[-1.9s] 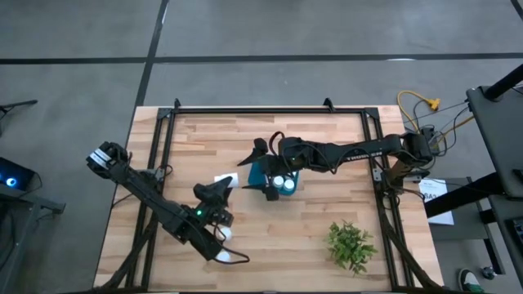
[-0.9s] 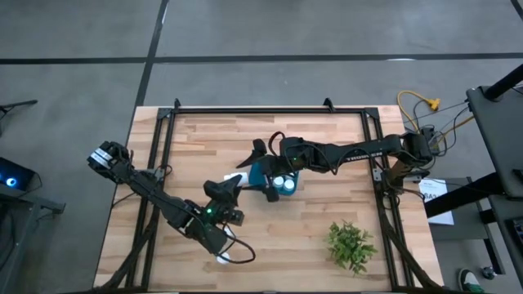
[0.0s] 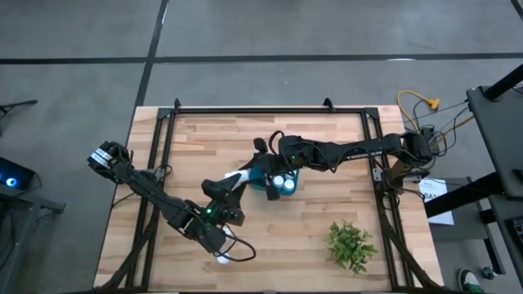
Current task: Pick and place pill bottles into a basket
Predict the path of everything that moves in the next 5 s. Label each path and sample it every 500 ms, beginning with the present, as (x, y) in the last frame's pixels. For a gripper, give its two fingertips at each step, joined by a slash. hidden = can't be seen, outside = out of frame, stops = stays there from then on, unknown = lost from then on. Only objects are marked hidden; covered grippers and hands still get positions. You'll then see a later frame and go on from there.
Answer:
white pill bottle: (237, 177) (240, 174) (244, 185) (242, 185) (243, 185) stops
robot's left gripper: (239, 174)/(244, 183) (234, 187)/(241, 197) (226, 185)/(234, 196) (229, 185)/(236, 198) (230, 184)/(236, 197) (228, 183)/(235, 194) (230, 185)/(237, 197) (234, 185)/(240, 198) (237, 184)/(244, 198) stops
robot's right gripper: (241, 181)/(238, 171) (244, 178)/(242, 169) (248, 188)/(244, 179) (247, 189)/(243, 179) (247, 191)/(243, 181) (248, 190)/(244, 180) (248, 191)/(244, 181) (248, 193)/(244, 184) (248, 194)/(243, 185) stops

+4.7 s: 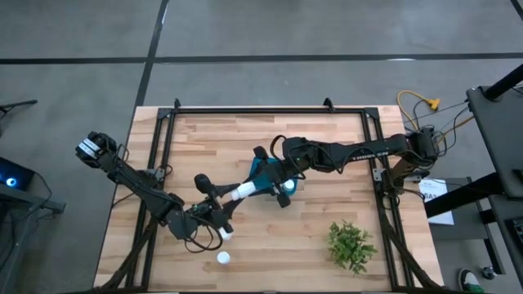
white pill bottle: (243, 190) (242, 188) (242, 185) (247, 179) (254, 172) (255, 165) hidden hidden hidden hidden hidden
robot's left gripper: (239, 185)/(243, 194) (239, 185)/(243, 193) (237, 181)/(242, 189) (246, 171)/(249, 180) (253, 165)/(253, 175) (252, 156)/(251, 165) (263, 158)/(261, 166) (263, 157)/(261, 165) (265, 162)/(261, 169) (262, 161)/(259, 168) (261, 157)/(258, 165)
robot's right gripper: (248, 194)/(243, 185) (250, 197)/(243, 179) (267, 180)/(264, 162) (279, 178)/(277, 163) (288, 162)/(291, 149) (299, 142)/(305, 130) (299, 142)/(305, 131) (301, 141)/(307, 130) stops

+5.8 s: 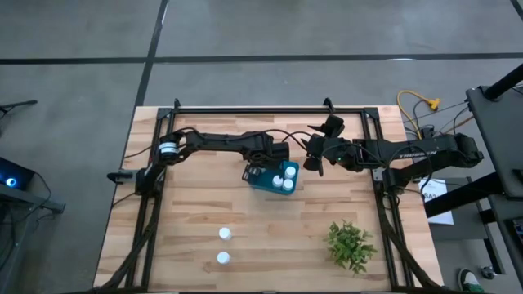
robot's left gripper: (261, 155)/(257, 165) (261, 150)/(258, 161) (259, 147)/(257, 158) (250, 147)/(248, 160) (244, 187)/(238, 200) (238, 213)/(232, 227) (235, 235)/(229, 248) (232, 247)/(226, 260) (231, 253)/(225, 266) stops
robot's right gripper: (302, 138)/(308, 127) (302, 138)/(308, 127) (304, 138)/(310, 126) (304, 145)/(309, 133) (302, 151)/(307, 139) (302, 151)/(307, 138) (300, 153)/(305, 141) stops

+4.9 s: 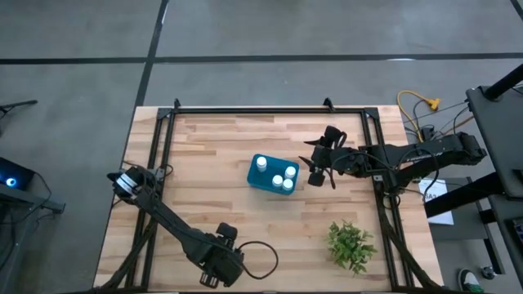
robot's left gripper: (230, 254)/(225, 267) (231, 254)/(225, 267) (231, 254)/(226, 267) (229, 256)/(225, 265) (226, 256)/(222, 265) (228, 241)/(224, 250) (243, 211)/(239, 221) (251, 177)/(247, 186) (262, 164)/(259, 172) stops

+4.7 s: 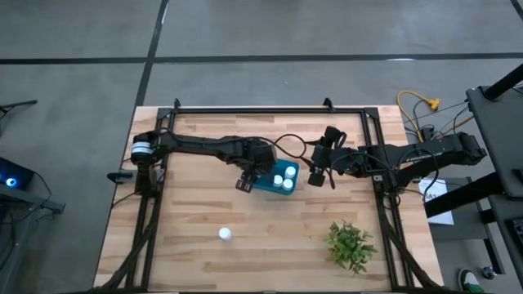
robot's left gripper: (262, 166)/(259, 173) (261, 169)/(258, 176) (260, 172)/(257, 179) (260, 171)/(257, 179) (261, 171)/(257, 182) (264, 169)/(260, 181) (266, 166)/(261, 179) (261, 176)/(256, 189) (250, 191)/(244, 204) (241, 206)/(235, 220) (234, 221)/(229, 235)

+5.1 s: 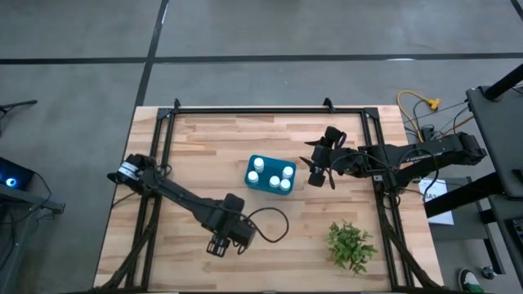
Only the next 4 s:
robot's left gripper: (235, 223)/(229, 237) (232, 229)/(226, 243) (232, 230)/(227, 243) (229, 231)/(226, 239) (230, 229)/(227, 238) (241, 213)/(238, 221) (250, 190)/(247, 198) (257, 172)/(255, 180) (267, 168)/(264, 175)

